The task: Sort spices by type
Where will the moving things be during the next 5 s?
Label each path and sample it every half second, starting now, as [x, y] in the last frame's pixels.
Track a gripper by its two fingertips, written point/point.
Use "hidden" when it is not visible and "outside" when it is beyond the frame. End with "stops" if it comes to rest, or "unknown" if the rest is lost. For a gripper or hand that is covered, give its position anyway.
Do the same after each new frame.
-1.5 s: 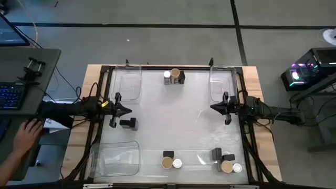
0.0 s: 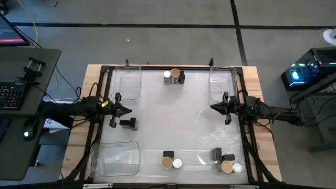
robot's left gripper: [132, 111]/[132, 111] [132, 111]/[132, 111] [132, 111]/[132, 111] [132, 111]/[132, 111] [132, 111]/[132, 111] [122, 93]/[122, 93] [133, 102]/[133, 102] [128, 118]/[126, 123] [127, 116]/[127, 124] [124, 119]/[124, 128] [125, 120]/[124, 128]

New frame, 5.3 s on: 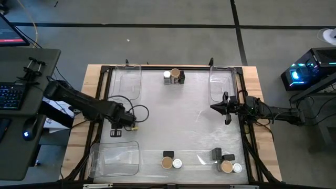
robot's left gripper: [120, 121]/[119, 125] [122, 91]/[124, 94] [118, 73]/[121, 74] [122, 75]/[125, 75] [120, 75]/[124, 76] [120, 75]/[124, 76] [118, 71]/[124, 71] [128, 77]/[128, 77] [126, 75]/[126, 75] [124, 77]/[124, 77] [126, 71]/[126, 71]

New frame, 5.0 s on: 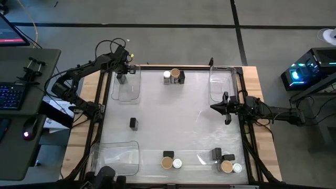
robot's left gripper: [126, 71]/[126, 71] [124, 70]/[124, 70] [126, 70]/[126, 70] [137, 101]/[137, 101] [131, 123]/[132, 125] [129, 118]/[136, 123] [128, 119]/[138, 122] [128, 121]/[137, 124] [129, 123]/[137, 125] [138, 114]/[141, 115] [127, 72]/[130, 73]

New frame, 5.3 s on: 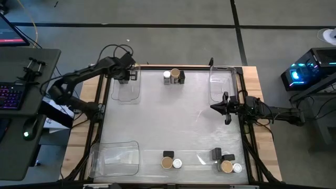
robot's left gripper: [123, 77]/[126, 77] [123, 74]/[127, 74] [122, 73]/[127, 74] [122, 70]/[128, 70] [131, 72]/[132, 72] [130, 74]/[130, 74] [128, 74]/[128, 74] [136, 68]/[136, 68] [168, 109]/[168, 109] [162, 83]/[162, 83] [155, 75]/[155, 75]
robot's right gripper: [210, 106]/[210, 106] [210, 106]/[210, 106] [210, 106]/[210, 106] [210, 106]/[210, 106] [210, 106]/[210, 106] [210, 106]/[210, 106] [210, 106]/[210, 106] [210, 106]/[210, 106] [210, 106]/[210, 106] [222, 84]/[222, 84] [186, 79]/[186, 79]

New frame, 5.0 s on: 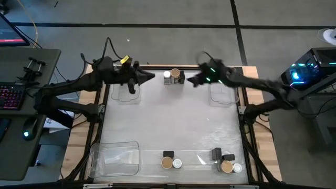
black spice box: [182, 77] [182, 77] [182, 78] [180, 83] [175, 95] [171, 104] [169, 109] [169, 109] [169, 109] [170, 108] [166, 99]
robot's left gripper: [155, 75]/[155, 75] [143, 81]/[143, 81] [142, 81]/[142, 81] [142, 79]/[142, 79] [142, 79]/[142, 79] [145, 79]/[145, 79] [164, 92]/[162, 98] [173, 102]/[168, 109] [172, 104]/[166, 110] [172, 104]/[167, 109] [165, 99]/[164, 102]
robot's right gripper: [186, 79]/[186, 79] [181, 72]/[181, 72] [183, 73]/[183, 73] [181, 80]/[181, 80] [174, 95]/[174, 95] [169, 105]/[169, 105] [190, 86]/[190, 86] [196, 87]/[196, 87] [196, 87]/[196, 87] [196, 87]/[196, 87] [196, 84]/[196, 84]

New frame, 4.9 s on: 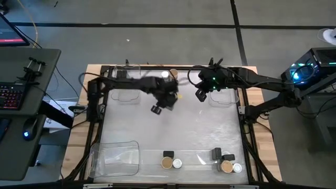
black spice box: [170, 104] [148, 84] [130, 77] [130, 76] [130, 77] [130, 77] [130, 77] [129, 77] [129, 76] [129, 76] hidden
robot's left gripper: [168, 102]/[166, 105] [142, 71]/[144, 73] [127, 75]/[130, 76] [128, 75]/[131, 75] [127, 74]/[132, 74] [131, 74]/[132, 74] [129, 82]/[129, 82] [130, 79]/[130, 79] [131, 78]/[131, 78] [144, 71]/[144, 71] [160, 93]/[160, 93]
robot's right gripper: [196, 86]/[196, 86] [197, 77]/[197, 77] [197, 76]/[197, 76] [196, 75]/[196, 75] [196, 76]/[196, 76] [196, 76]/[196, 76] [195, 75]/[195, 75] [195, 75]/[195, 75] [195, 75]/[195, 75] [194, 97]/[194, 97] [220, 150]/[220, 150]

